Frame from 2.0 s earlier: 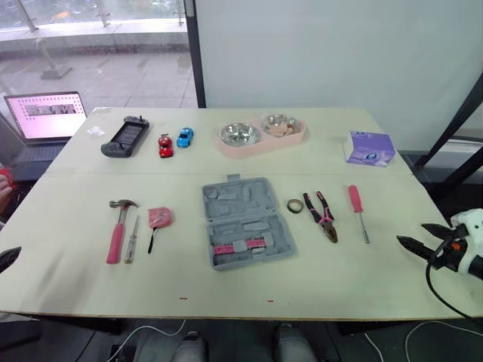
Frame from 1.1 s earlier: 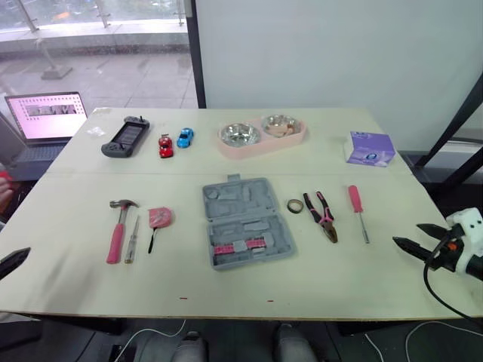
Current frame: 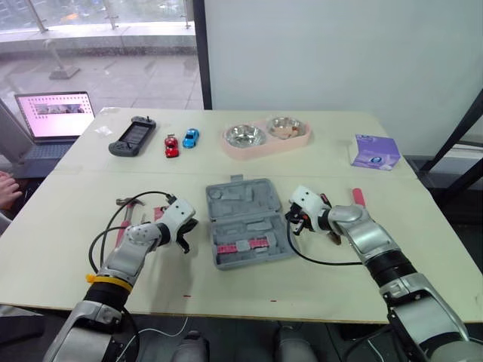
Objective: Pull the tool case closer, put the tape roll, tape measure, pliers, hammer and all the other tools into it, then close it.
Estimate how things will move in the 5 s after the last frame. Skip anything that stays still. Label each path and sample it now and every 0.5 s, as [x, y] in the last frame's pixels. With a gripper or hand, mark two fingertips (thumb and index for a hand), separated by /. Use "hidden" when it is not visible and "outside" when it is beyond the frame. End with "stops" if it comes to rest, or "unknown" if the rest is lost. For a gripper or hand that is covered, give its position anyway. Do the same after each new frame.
grey tool case: [249, 223] [237, 225] [241, 236] [243, 244] [244, 276] [247, 286] stops
left gripper: [189, 217]/[198, 221] [195, 216]/[204, 219] [198, 228]/[205, 231] [200, 235]/[208, 238] [198, 261]/[206, 264] [200, 269]/[208, 273] [201, 270]/[209, 274] [168, 267]/[177, 270] [83, 265]/[100, 268] [21, 273]/[50, 279] [58, 261]/[85, 276]
right gripper: [291, 212]/[285, 216] [279, 217]/[273, 221] [278, 224]/[271, 228] [282, 235]/[275, 238] [287, 265]/[281, 269] [291, 275]/[285, 279] [292, 275]/[286, 280] [324, 261]/[317, 266] [388, 243]/[374, 251] [433, 245]/[409, 260] [400, 234]/[378, 252]
human hand: [11, 176]/[20, 186] [9, 175]/[17, 183] [10, 176]/[17, 183] [11, 176]/[19, 183] [10, 177]/[18, 183] [24, 175]/[31, 182] [32, 182]/[43, 182] [34, 181]/[46, 179] [33, 179]/[45, 177] [28, 183]/[40, 180] [25, 185]/[35, 185]

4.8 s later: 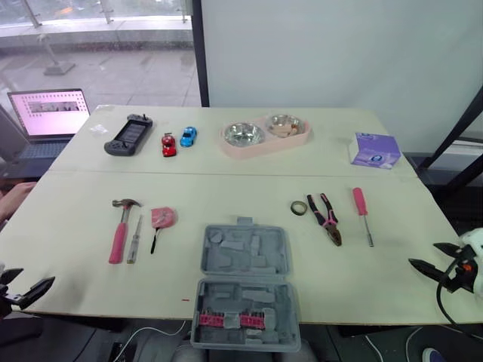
black tape roll: [298, 207] [298, 207] [298, 207] [298, 207] [298, 207] [298, 207] [298, 207] [298, 207] [298, 207] [263, 218] [230, 229]
left gripper: [24, 268]/[56, 277] [108, 251]/[128, 274] [166, 232]/[179, 268] [172, 227]/[188, 262] [171, 237]/[186, 271] [171, 236]/[186, 270] [174, 235]/[188, 269] [174, 237]/[188, 270] [172, 239]/[187, 272] [164, 239]/[180, 270] [157, 240]/[173, 269]
right gripper: [432, 244]/[408, 259] [352, 219]/[334, 240] [294, 198]/[280, 221] [294, 201]/[281, 223] [294, 204]/[283, 224] [294, 205]/[289, 214] [295, 201]/[289, 216] [298, 205]/[293, 221] [298, 206]/[294, 211] [264, 216]/[260, 222] [231, 227]/[227, 233]
human hand: [26, 185]/[37, 183] [23, 186]/[33, 187] [20, 183]/[28, 188] [9, 181]/[12, 193] [21, 192]/[32, 189] [20, 192]/[31, 190] [21, 191]/[32, 189] [20, 192]/[30, 190] [22, 189]/[34, 186] [26, 184]/[38, 182] [29, 179]/[41, 179]

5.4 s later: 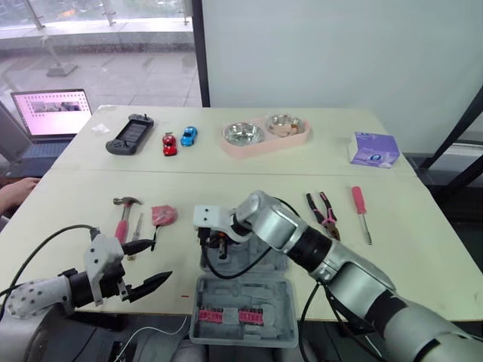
left gripper: [155, 241]/[173, 271] [156, 242]/[173, 272] [157, 242]/[174, 272] [157, 242]/[174, 271] [157, 241]/[174, 271] [158, 242]/[174, 272] [157, 242]/[174, 272] [150, 244]/[168, 272] [105, 242]/[129, 264] [36, 257]/[67, 270] [70, 253]/[99, 265]
right gripper: [211, 235]/[207, 241] [211, 231]/[207, 244] [212, 228]/[207, 246] [211, 220]/[207, 235] [212, 224]/[209, 232] [207, 230]/[205, 235] [207, 235]/[205, 239] [216, 225]/[214, 230] [282, 193]/[277, 201] [401, 218]/[380, 234] [378, 214]/[359, 232]
human hand: [28, 179]/[40, 179] [28, 180]/[40, 179] [28, 180]/[41, 178] [25, 184]/[37, 182] [22, 186]/[33, 185] [20, 187]/[31, 186] [20, 187]/[31, 186] [22, 186]/[32, 185] [25, 184]/[36, 182] [19, 187]/[30, 186] [21, 180]/[32, 183]

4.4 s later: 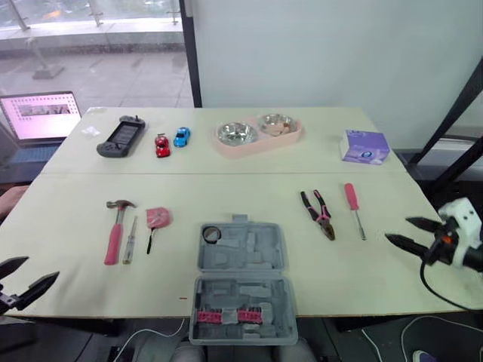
pink tape measure: [162, 216] [162, 216] [162, 216] [171, 213] [171, 213] [170, 213] [169, 215] [166, 232] [162, 275] [161, 280] [160, 275]
left gripper: [29, 257]/[60, 271] [63, 254]/[92, 266] [97, 251]/[124, 260] [125, 223]/[154, 225] [147, 226]/[177, 228] [155, 225]/[181, 225] [158, 227]/[171, 227] [159, 247]/[164, 247] [156, 293]/[162, 294] [147, 292]/[161, 302] [129, 272]/[146, 300]
right gripper: [405, 219]/[384, 235] [382, 215]/[363, 233] [359, 210]/[342, 231] [294, 212]/[285, 242] [268, 219]/[263, 253] [267, 219]/[262, 252] [269, 218]/[262, 250] [272, 218]/[265, 250] [278, 219]/[271, 250] stops
human hand: [19, 188]/[29, 186] [20, 182]/[32, 183] [22, 175]/[34, 180] [34, 167]/[46, 172] [33, 167]/[46, 171] [34, 168]/[48, 172] [37, 173]/[49, 174] [37, 177]/[48, 176] [32, 178]/[43, 177] [27, 187]/[38, 186] [28, 186]/[38, 185]

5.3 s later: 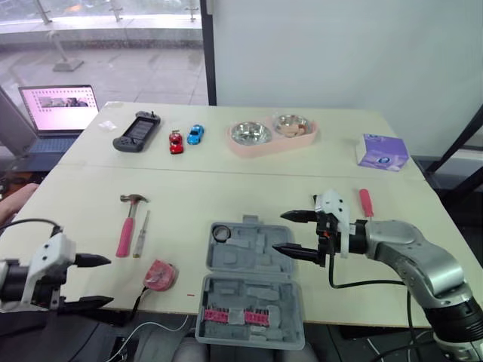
pink tape measure: [160, 275] [160, 275] [160, 275] [160, 275] [160, 275] [158, 276] [158, 275] [174, 246] [202, 235] [239, 236] [242, 234]
left gripper: [112, 262]/[115, 299] [135, 256]/[133, 291] [158, 251]/[150, 284] [164, 254]/[152, 287] [166, 260]/[149, 293] [168, 263]/[151, 296] [162, 260]/[152, 289] [177, 231]/[169, 261] [203, 220]/[201, 250] [237, 221]/[241, 252] [240, 219]/[244, 250]
right gripper: [280, 216]/[272, 246] [288, 215]/[277, 244] [295, 215]/[283, 243] [298, 217]/[285, 244] [300, 219]/[286, 246] [301, 217]/[287, 244] [300, 214]/[286, 241] [293, 215]/[280, 239] [274, 219]/[264, 236] [247, 225]/[242, 232] [249, 222]/[245, 229]
human hand: [28, 186]/[38, 185] [31, 183]/[41, 182] [33, 181]/[44, 180] [31, 183]/[42, 183] [27, 186]/[38, 187] [26, 187]/[38, 187] [25, 182]/[35, 186] [21, 184]/[31, 186] [17, 184]/[26, 185] [13, 182]/[20, 183] [13, 182]/[21, 183]

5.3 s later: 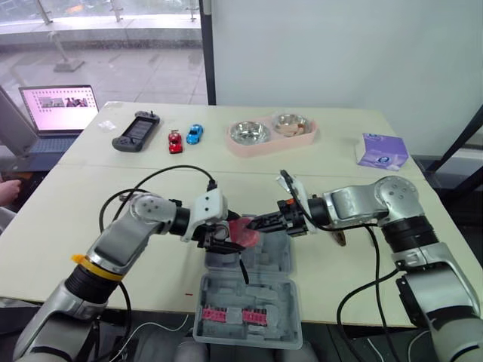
pink tape measure: [244, 232] [244, 228] [290, 248] [318, 271] [320, 274] [320, 274] [318, 273] [317, 272] [316, 272] [315, 272] [282, 244]
left gripper: [241, 218]/[246, 248] [239, 208]/[243, 242] [203, 222]/[206, 262] [199, 251]/[200, 302] [199, 256]/[198, 306] [201, 258]/[200, 308] [202, 259]/[202, 308] [201, 259]/[202, 308] stops
right gripper: [250, 221]/[246, 227] [248, 220]/[251, 225] [293, 242]/[297, 246] [321, 265]/[325, 270] [318, 261]/[332, 273] [319, 257]/[331, 282] [320, 254]/[326, 292] [317, 258]/[322, 293] [313, 259]/[316, 291] [309, 259]/[307, 287] [277, 228]/[277, 259]

